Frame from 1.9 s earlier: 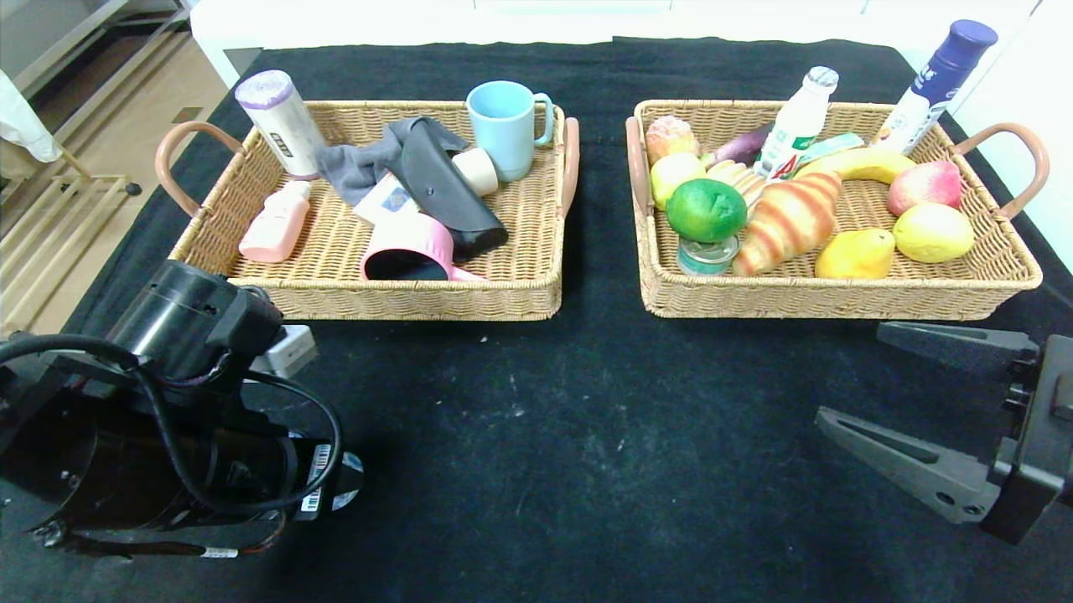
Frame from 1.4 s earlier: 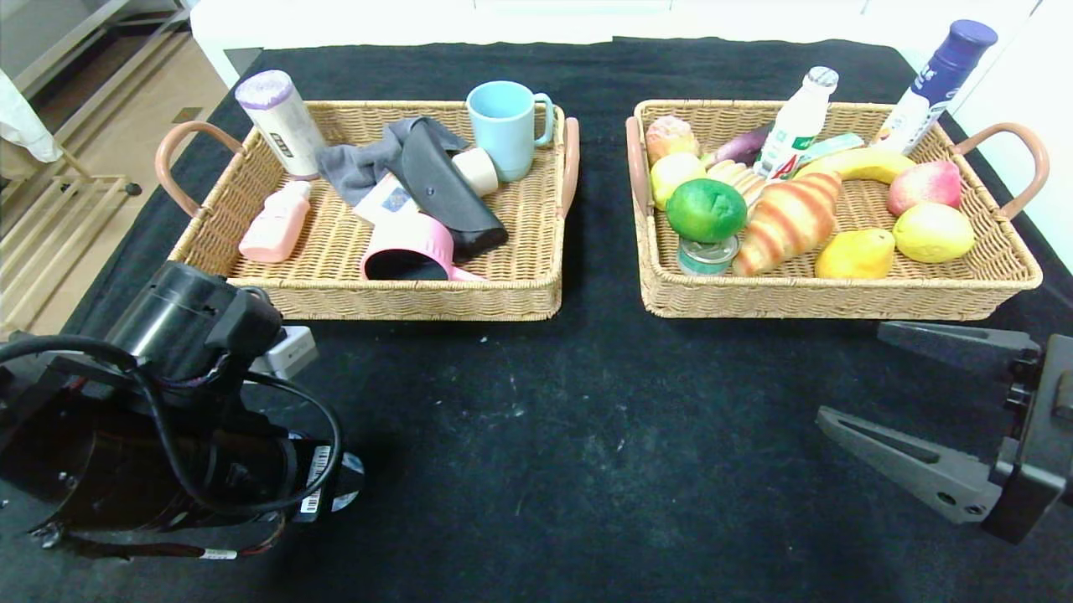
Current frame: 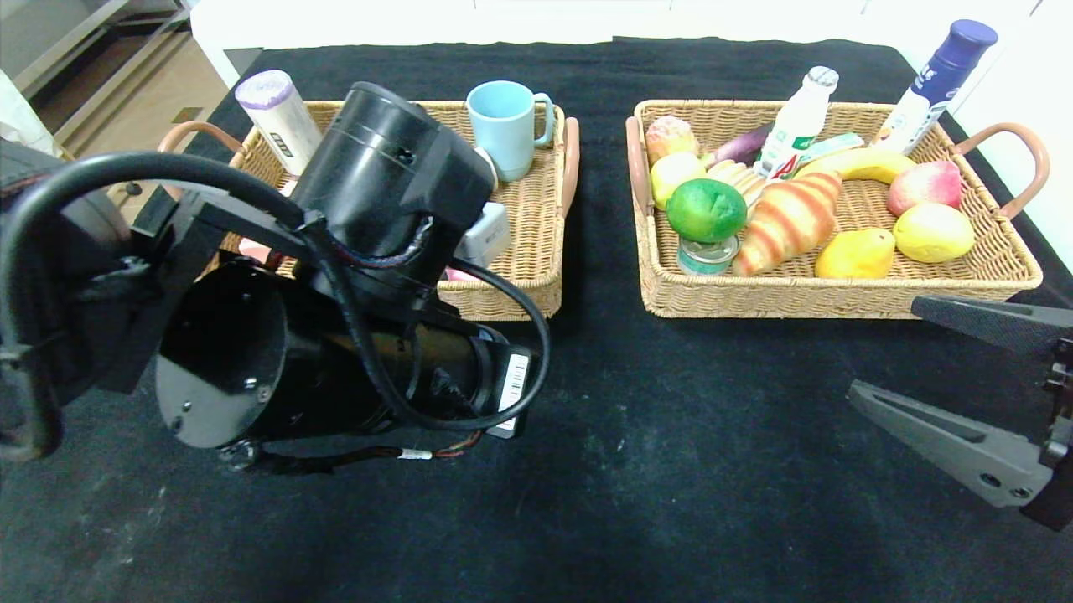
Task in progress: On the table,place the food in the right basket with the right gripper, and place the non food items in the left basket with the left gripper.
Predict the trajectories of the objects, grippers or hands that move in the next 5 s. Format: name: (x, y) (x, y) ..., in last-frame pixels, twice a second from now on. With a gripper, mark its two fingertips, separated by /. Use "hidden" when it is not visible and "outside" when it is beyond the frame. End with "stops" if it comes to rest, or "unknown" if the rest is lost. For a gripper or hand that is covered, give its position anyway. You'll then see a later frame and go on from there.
robot's left gripper: (464, 378)/(517, 390) (537, 371)/(589, 386) (576, 396)/(626, 416) (581, 405)/(630, 426) (581, 408)/(629, 429) (581, 408)/(630, 428) (583, 411)/(631, 431) (574, 408)/(640, 436) (558, 400)/(644, 436) (535, 390)/(637, 433) (466, 397)/(578, 447)
robot's right gripper: (859, 389)/(919, 307) (880, 385)/(940, 299) (897, 384)/(956, 295) (878, 389)/(938, 304) (866, 393)/(926, 309) (864, 394)/(924, 311) (860, 395)/(920, 312) (859, 395)/(919, 312) (864, 396)/(923, 312) (886, 396)/(944, 306) (871, 398)/(931, 313)

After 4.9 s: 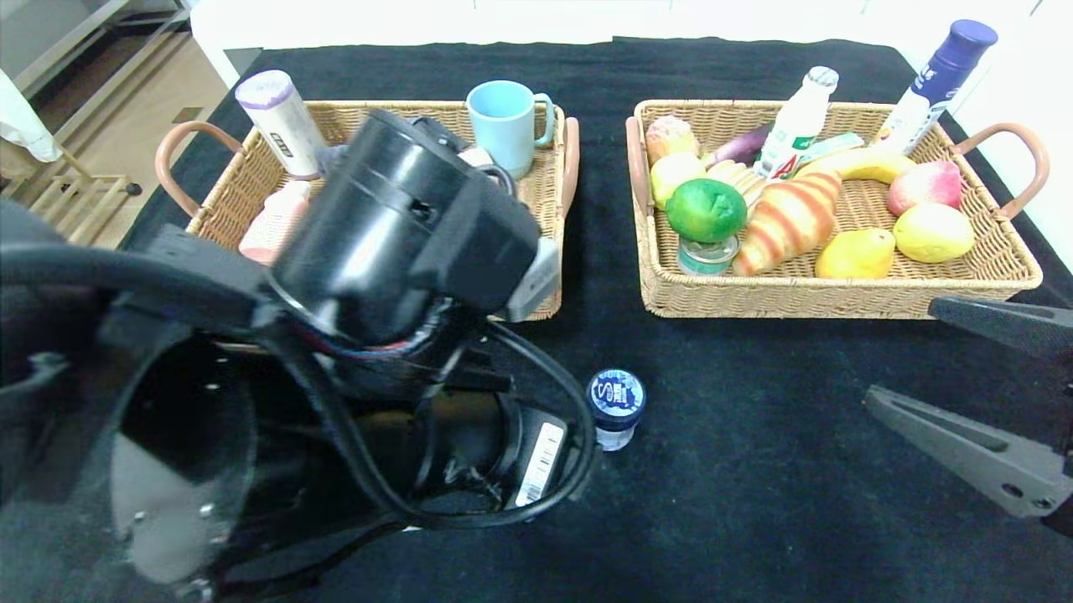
robot's left gripper: (490, 397)/(599, 444) (427, 399)/(538, 459) (389, 419)/(484, 519) (363, 423)/(457, 524) (352, 418)/(446, 512) (331, 401)/(427, 493) (308, 384)/(406, 474) (257, 351)/(358, 442) (236, 341)/(337, 434) (220, 347)/(321, 445) (186, 344)/(285, 445)
robot's right gripper: (882, 391)/(942, 305) (827, 421)/(888, 340) (798, 433)/(861, 355) (789, 438)/(852, 362) (767, 408)/(849, 360) (734, 372)/(837, 361) (641, 385)/(760, 381) (588, 399)/(705, 390) (573, 397)/(687, 390) (559, 405)/(670, 396) (557, 414)/(665, 405)

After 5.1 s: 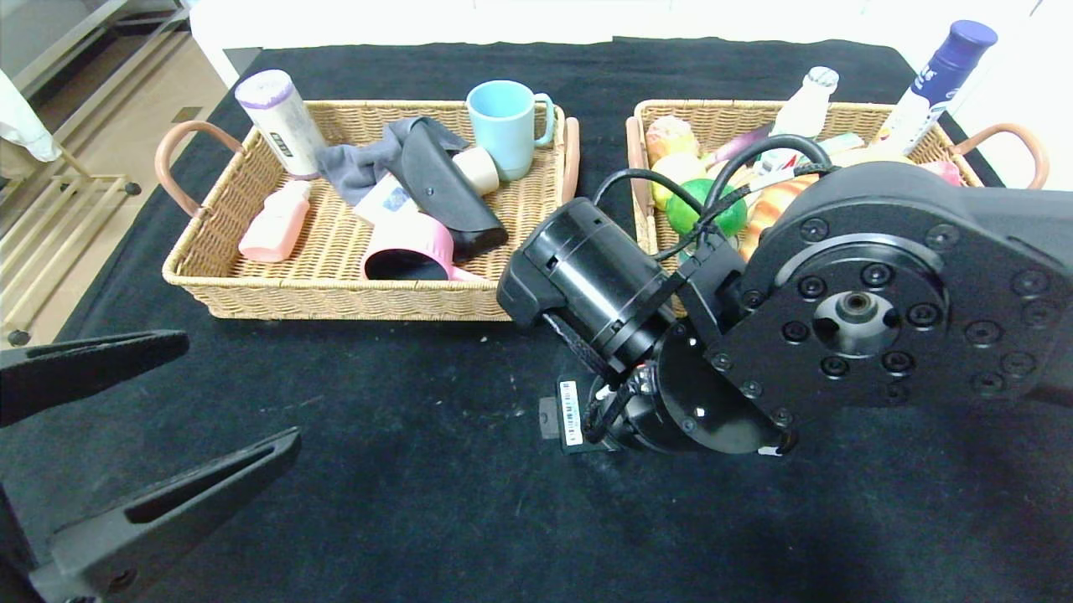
robot's left gripper: (184, 343)/(284, 444) (181, 343)/(281, 444) (188, 347)/(288, 448) (194, 351)/(295, 452) (196, 353)/(296, 455) (175, 344)/(275, 453) (174, 344)/(273, 455) (173, 344)/(269, 458) stops
robot's right gripper: (557, 417)/(664, 408) (555, 428)/(659, 418) (580, 428)/(636, 422) (584, 431)/(633, 425) (587, 435)/(633, 429) (614, 424)/(620, 423) (597, 432)/(640, 425) (573, 437)/(657, 423) (569, 428)/(667, 411) (558, 409)/(660, 396) (554, 392)/(654, 382)

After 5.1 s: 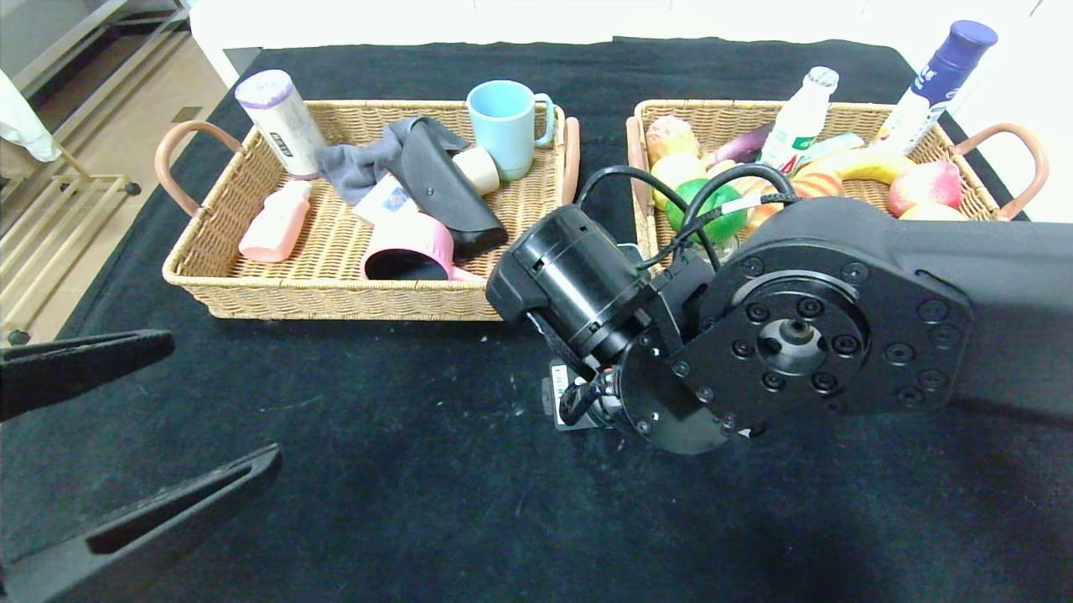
small blue-capped gum bottle: hidden hidden hidden hidden hidden (744, 293) (763, 224) (767, 183) (773, 168) (760, 206) (748, 237)
robot's left gripper: (167, 343)/(263, 460) (173, 347)/(269, 464) (180, 349)/(275, 469) (163, 334)/(239, 477) (168, 343)/(249, 481) (187, 354)/(270, 488) (184, 351)/(269, 485) (186, 354)/(273, 487) (202, 365)/(289, 497) stops
robot's right gripper: (556, 391)/(655, 381) (580, 394)/(631, 388) (580, 395)/(630, 389) (585, 387)/(637, 381) (627, 373)/(682, 366) (705, 304)/(763, 301) (742, 226)/(799, 231) (750, 172)/(802, 183) (751, 150)/(800, 160) (737, 164)/(805, 176) (727, 168)/(816, 178)

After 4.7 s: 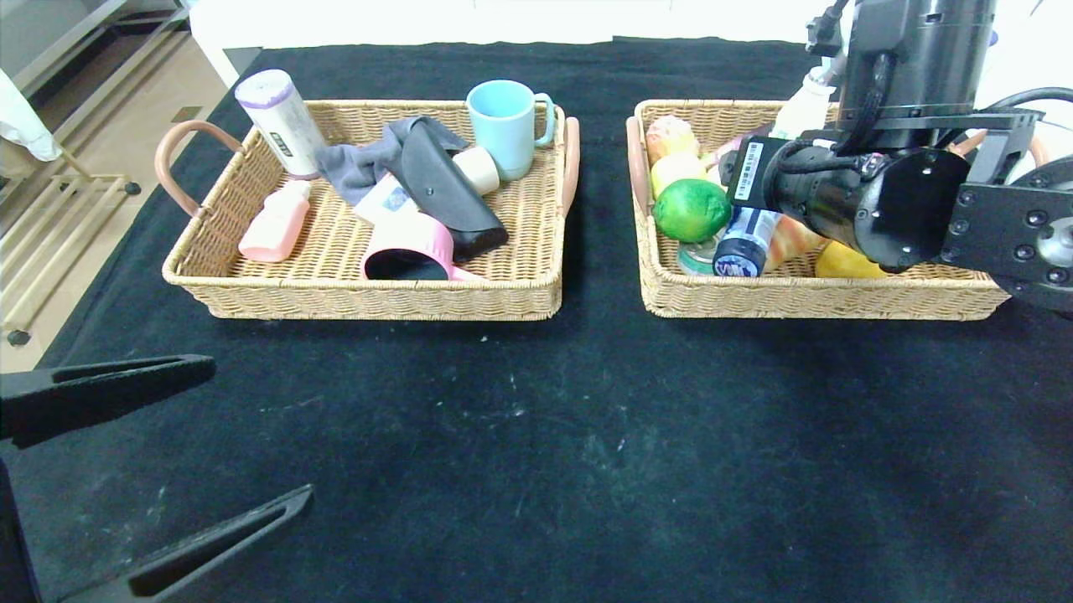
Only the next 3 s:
robot's left gripper: (208, 369)/(296, 501) (201, 364)/(293, 488) (55, 426)/(164, 527) outside stops
robot's right gripper: (731, 162)/(809, 175) (733, 194)/(833, 198) (874, 301)/(981, 279) outside outside stops

